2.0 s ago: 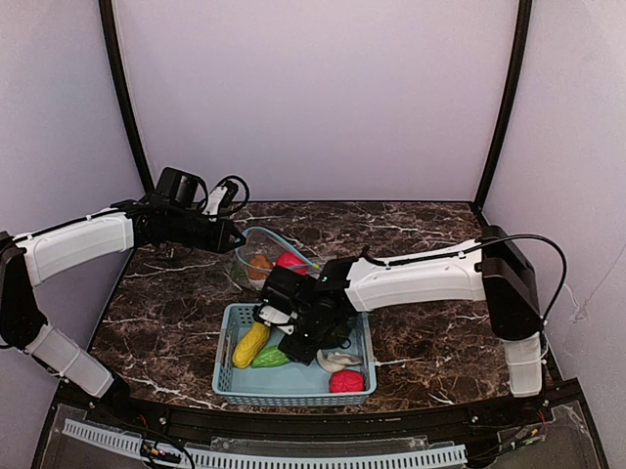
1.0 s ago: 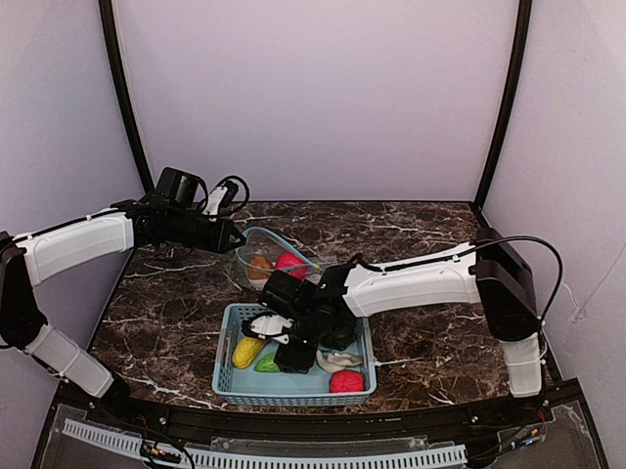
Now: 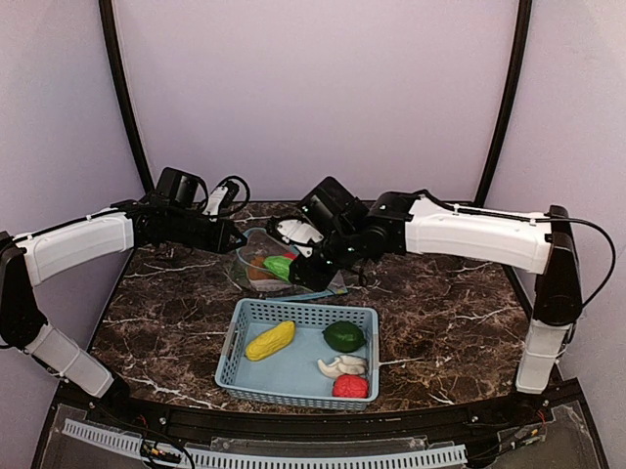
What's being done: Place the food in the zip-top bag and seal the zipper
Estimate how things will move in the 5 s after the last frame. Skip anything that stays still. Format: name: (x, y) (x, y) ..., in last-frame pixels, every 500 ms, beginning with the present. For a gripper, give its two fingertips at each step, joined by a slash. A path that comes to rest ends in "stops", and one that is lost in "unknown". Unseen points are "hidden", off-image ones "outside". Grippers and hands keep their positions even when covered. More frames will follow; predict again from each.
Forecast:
light green toy cucumber: (283, 268) (274, 259) (266, 250) (265, 251) (268, 257) (269, 257) (269, 257) (269, 258) (268, 255) (262, 256) (260, 258)
brown toy potato: (260, 269) (260, 269) (260, 270) (257, 271) (255, 272) (254, 273) (254, 274) (253, 274) (252, 275) stops
robot's right gripper: (292, 281)/(302, 268) (274, 258)/(285, 245) (272, 259)/(282, 246) (265, 261)/(277, 243) (268, 252)/(288, 229) (279, 254)/(299, 243) (276, 266)/(292, 260) (281, 269)/(289, 266) (286, 249)/(288, 248) (280, 252)/(280, 252) (278, 247)/(278, 247)

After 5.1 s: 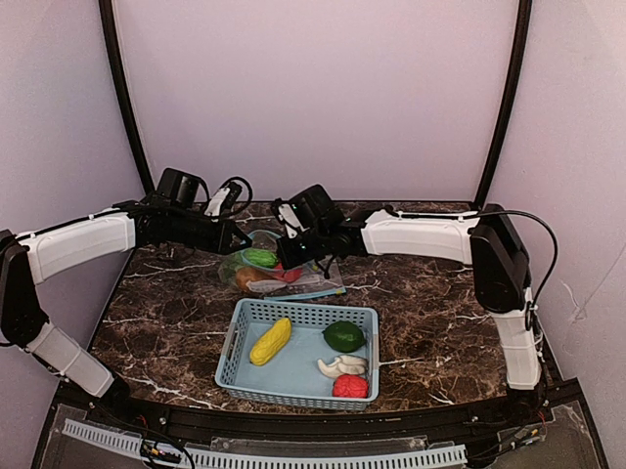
white toy garlic: (342, 366) (342, 366) (342, 366) (342, 366) (342, 366) (342, 366) (340, 360) (313, 285) (277, 249) (261, 243) (258, 255)
robot's left gripper: (249, 243)/(250, 243) (249, 242)/(249, 242) (240, 237)/(241, 237) stops
robot's right gripper: (280, 253)/(280, 253) (275, 253)/(278, 252) (283, 229)/(309, 218) (323, 329)/(340, 311) (336, 369)/(347, 351) (339, 372)/(347, 358) (344, 364)/(345, 362) (322, 288)/(323, 287) (278, 245)/(280, 245) (266, 244)/(267, 243) (262, 261)/(263, 260)

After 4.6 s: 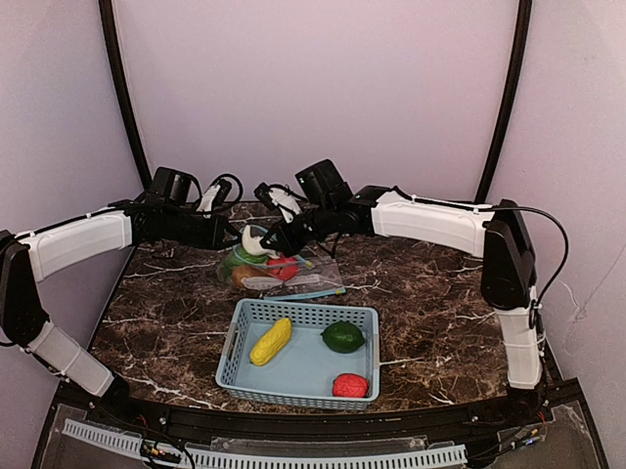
clear zip-top bag with blue zipper: (260, 260) (262, 261) (260, 259) (259, 259) (259, 259) (259, 259) (259, 259) (259, 259) (259, 259) (259, 258) (270, 230)
light green toy cucumber: (249, 254) (253, 250) (256, 244) (255, 245) (254, 247) (254, 247) (254, 247) (254, 247) (254, 247) (253, 248) (270, 224)
white toy garlic: (259, 242) (257, 260) (256, 253) (254, 254) (250, 257) (249, 257) (249, 257) (249, 257) (249, 257) (249, 258) (257, 237)
red toy apple: (282, 266) (283, 271) (283, 263) (281, 262) (280, 262) (280, 262) (280, 262) (280, 262) (280, 262) (279, 261) (296, 235)
brown toy potato: (246, 276) (246, 276) (245, 274) (243, 274) (243, 274) (243, 274) (243, 274) (243, 274) (243, 274) (243, 274) (267, 248)
robot's left gripper: (241, 238)/(242, 238) (241, 238)/(242, 238) (241, 238)/(242, 238) (241, 238)/(242, 238) (238, 238)/(239, 238) (238, 238)/(238, 238) (238, 238)/(238, 238) (238, 238)/(238, 238) (238, 238)/(238, 238) (237, 238)/(238, 238) (234, 212)/(235, 212)
robot's right gripper: (263, 245)/(264, 244) (261, 260)/(262, 260) (262, 254)/(263, 253) (258, 257)/(268, 251) (269, 240)/(287, 228) (299, 268)/(314, 259) (308, 268)/(319, 261) (307, 274)/(315, 267) (304, 267)/(309, 262) (305, 266)/(306, 266) (312, 235)/(313, 234)

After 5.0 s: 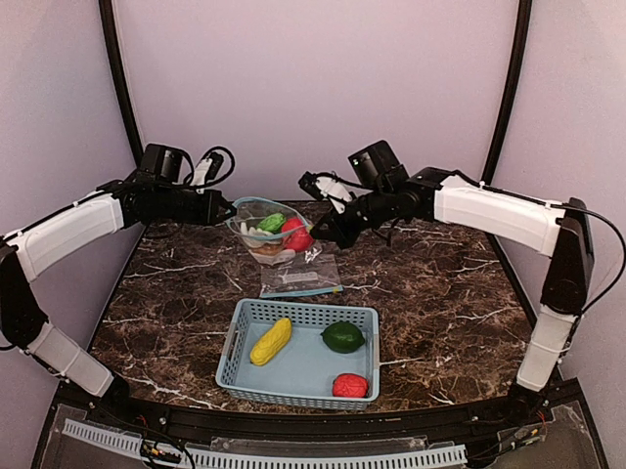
clear zip-top bag with blue zipper: (270, 230) (281, 258) (292, 287) (298, 292) (302, 293) (303, 293) (304, 292) (306, 292) (303, 287) stops
light green toy cucumber: (270, 224) (282, 250) (294, 276) (297, 279) (300, 278) (301, 277) hidden hidden hidden hidden hidden
white toy garlic: (257, 236) (269, 266) (280, 295) (283, 299) (285, 299) (286, 298) hidden hidden hidden hidden hidden
red toy apple: (296, 234) (310, 265) (324, 296) (326, 300) (326, 299) (326, 298) (326, 298) (324, 297) (321, 290) stops
robot's left gripper: (234, 212)/(235, 212) (255, 235)/(256, 235) (241, 275)/(254, 280) (268, 231)/(275, 258) (319, 268)/(318, 294) (323, 278)/(323, 302) (324, 289)/(325, 305) (320, 297)/(320, 299) (316, 277)/(316, 279) stops
robot's right gripper: (312, 235)/(313, 234) (324, 271)/(325, 270) (337, 320)/(338, 318) (335, 314)/(336, 312) (334, 311)/(335, 310) (334, 309)/(334, 308) (335, 307)/(336, 305) (339, 300)/(345, 284) (350, 281)/(358, 268) (334, 280)/(340, 273) (329, 274)/(332, 271)

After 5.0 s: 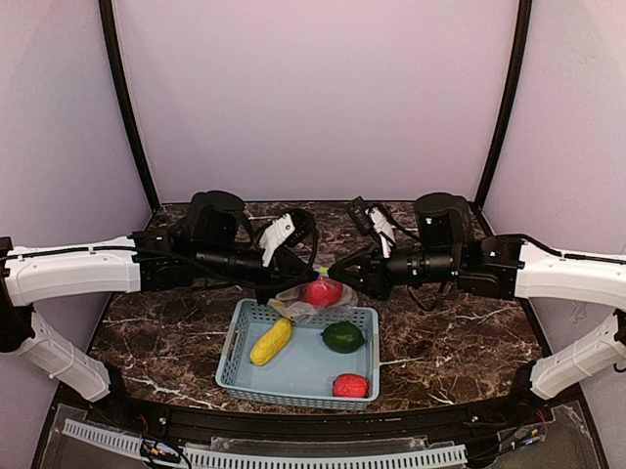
clear zip-top bag with blue zipper: (304, 286) (302, 286) (299, 286) (303, 288) (303, 287) (311, 286) (318, 283) (320, 279) (323, 276) (326, 275) (329, 274)
white toy garlic: hidden hidden (278, 287) (282, 289) (280, 289) (286, 286) (292, 285) (294, 285) (297, 284) (301, 282) (304, 280)
red toy apple: (323, 290) (323, 293) (323, 295) (326, 296) (327, 294) (334, 289) (341, 283) (345, 276) (348, 270) (350, 267) (353, 263)
robot's left gripper: (316, 275)/(317, 276) (315, 269)/(320, 287) (323, 238)/(325, 255) (326, 273)/(327, 283) (327, 277)/(327, 280) (329, 267)/(329, 270) (328, 263)/(328, 266) (325, 262)/(326, 265) (322, 258)/(323, 261) (319, 255)/(320, 258) (318, 254)/(319, 258)
robot's right gripper: (329, 274)/(332, 270) (330, 273)/(330, 272) (329, 282)/(329, 281) (331, 279)/(331, 279) (332, 277)/(332, 277) (340, 265)/(340, 265) (348, 257)/(349, 256) (357, 248)/(358, 248) (364, 235)/(365, 235) (369, 229)/(370, 229) (374, 227)/(374, 227)

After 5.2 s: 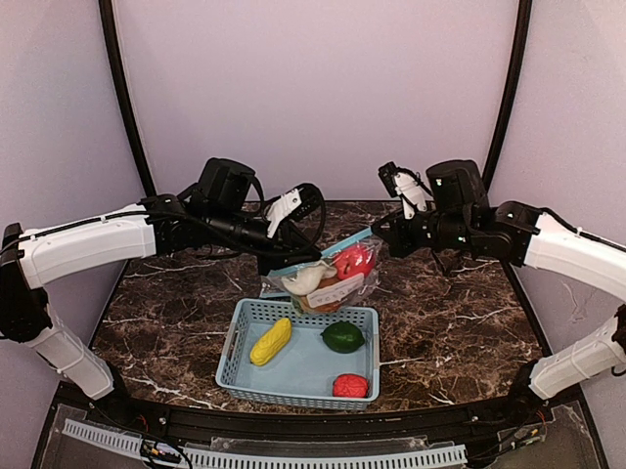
clear zip-top bag with blue zipper: (331, 274) (340, 272) (351, 269) (360, 266) (371, 264) (419, 251) (429, 252) (404, 266) (412, 274) (420, 273) (427, 273)
white toy garlic: (306, 279) (319, 275) (334, 271) (344, 267) (354, 264) (400, 245) (423, 235) hidden hidden hidden hidden
red toy apple: (354, 262) (362, 259) (372, 255) (382, 253) (391, 252) (427, 246) (435, 246) (417, 252) (432, 263) (439, 265) (445, 267)
brown toy potato: (323, 295) (333, 294) (346, 293) (354, 291) (356, 291) hidden hidden (386, 270) (397, 268) (408, 265) (419, 261)
white toy radish with green leaves: (323, 294) (331, 293) (341, 292) (350, 290) (364, 287) (429, 269) (441, 269) (404, 285) (411, 287) (420, 284) (428, 281)
robot's left gripper: (318, 254)/(319, 257) (318, 254)/(318, 257) (315, 260)/(316, 264) (314, 263)/(315, 266) (314, 263)/(315, 267) (312, 242)/(321, 266) (257, 213)/(274, 226) (245, 219)/(264, 229) (244, 229)/(265, 237) (248, 259)/(269, 263) (258, 277)/(279, 286)
robot's right gripper: (375, 226)/(376, 226) (379, 226)/(380, 226) (398, 219)/(399, 219) (409, 217)/(410, 217) (410, 217)/(410, 217) (429, 207)/(429, 206) (426, 219)/(426, 219) (424, 223)/(424, 223) (444, 238)/(454, 240) (436, 224)/(463, 228) (434, 224)/(462, 229)

